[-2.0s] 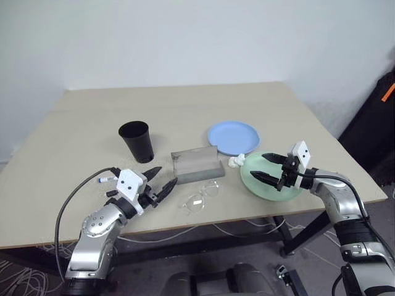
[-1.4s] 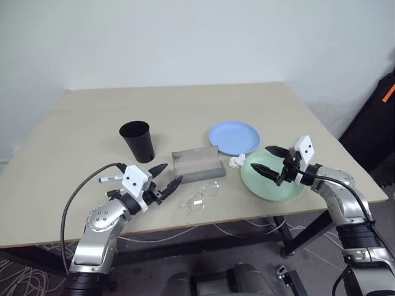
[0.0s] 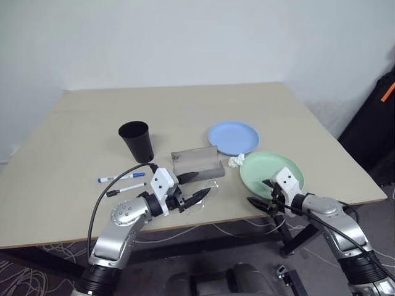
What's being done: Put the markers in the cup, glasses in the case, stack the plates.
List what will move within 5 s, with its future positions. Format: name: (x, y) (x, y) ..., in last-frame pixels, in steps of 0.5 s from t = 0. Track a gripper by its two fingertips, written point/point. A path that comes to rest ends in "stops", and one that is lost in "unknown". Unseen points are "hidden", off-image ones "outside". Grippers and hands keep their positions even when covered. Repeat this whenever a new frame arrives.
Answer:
green plate: (272, 176) (275, 172) (281, 173) (270, 164) (256, 151) (242, 139) (238, 139) (236, 137) stops
crumpled white tissue: (237, 161) (238, 160) (239, 161) (239, 161) (239, 161) (239, 161) (239, 161) (239, 161) (239, 161) (238, 159) (236, 151)
left gripper: (199, 173)/(211, 187) (200, 173)/(212, 187) (200, 172)/(212, 187) (198, 171)/(210, 185) (197, 169)/(209, 183) (195, 167)/(207, 181) (195, 166)/(207, 180) stops
right gripper: (262, 181)/(247, 198) (259, 186)/(255, 191) (264, 183)/(259, 186) (254, 169)/(249, 174) (240, 152)/(236, 160) (227, 134)/(223, 146) (235, 137)/(226, 152) (243, 147)/(230, 160) (247, 154)/(234, 163) (243, 155)/(237, 158) (244, 139)/(233, 145)

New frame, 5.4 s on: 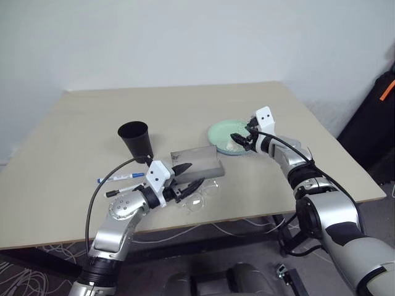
clear-framed glasses: (201, 196) (201, 196) (201, 196) (201, 196) (201, 196) (201, 196) (202, 195) (202, 192) (201, 182) (200, 171) (199, 166)
left gripper: (193, 164)/(205, 178) (189, 170)/(196, 186) (186, 178)/(186, 196) (189, 181)/(188, 197) (196, 185)/(197, 198) (200, 189)/(203, 198) (202, 190)/(204, 194) (202, 187)/(203, 190) (201, 177)/(202, 180) (200, 167)/(201, 169) (200, 161)/(201, 165)
right gripper: (245, 127)/(230, 134) (244, 139)/(229, 153) (240, 157)/(229, 174) (241, 161)/(229, 179) (241, 163)/(228, 180) (242, 163)/(228, 180) (241, 163)/(228, 180) (242, 163)/(228, 179) (246, 160)/(231, 176) (250, 158)/(234, 172) (252, 157)/(236, 170)

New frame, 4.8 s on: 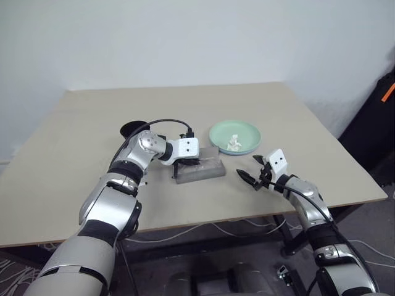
gray glasses case: (197, 165) (198, 165) (199, 165) (199, 165) (199, 165) (200, 166) (200, 170) stops
left gripper: (199, 160)/(201, 163) (198, 165)/(199, 169) (197, 156)/(199, 163) (196, 134)/(200, 145) (188, 139)/(189, 144) (187, 149)/(188, 153) (181, 158)/(183, 161) (162, 166)/(164, 169) (143, 174)/(144, 179) (130, 182)/(130, 193) (124, 186)/(124, 200)
right gripper: (252, 156)/(236, 170) (251, 157)/(235, 170) (250, 157)/(234, 170) (249, 157)/(233, 170) (248, 152)/(232, 166) (248, 149)/(231, 163) (247, 149)/(230, 164) (243, 150)/(226, 165) (239, 151)/(223, 165) (235, 152)/(220, 166) (232, 153)/(217, 167)

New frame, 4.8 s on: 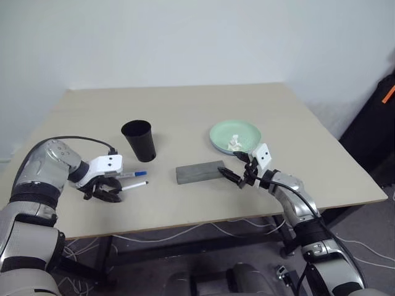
black-capped marker: (127, 189) (128, 188) (130, 192) (139, 151) (126, 96) (127, 100) hidden hidden hidden hidden hidden
left gripper: (122, 187)/(122, 201) (127, 185)/(128, 199) (128, 189)/(130, 194) (137, 150)/(140, 154) (124, 97)/(129, 99) (124, 99)/(130, 100) (120, 102)/(141, 107) (120, 93)/(142, 105) (121, 116)/(135, 135) (119, 165)/(122, 186) (123, 170)/(128, 189)

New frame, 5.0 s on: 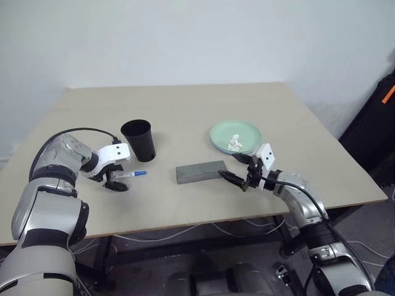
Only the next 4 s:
blue-capped marker: (122, 177) (122, 185) (131, 181) (152, 92) (127, 100) (129, 107) (143, 138) (145, 141) (146, 142)
left gripper: (123, 170)/(128, 189) (123, 181)/(125, 188) (133, 176)/(135, 182) (150, 92)/(156, 95) (123, 97)/(130, 99) (125, 105)/(131, 105) (125, 110)/(145, 113) (131, 126)/(150, 131) (137, 147)/(156, 155)
right gripper: (231, 154)/(218, 171) (233, 155)/(218, 171) (232, 155)/(218, 171) (232, 156)/(218, 172) (231, 157)/(218, 173) (230, 157)/(217, 173) (230, 157)/(216, 173) (232, 152)/(219, 169) (235, 146)/(222, 163)

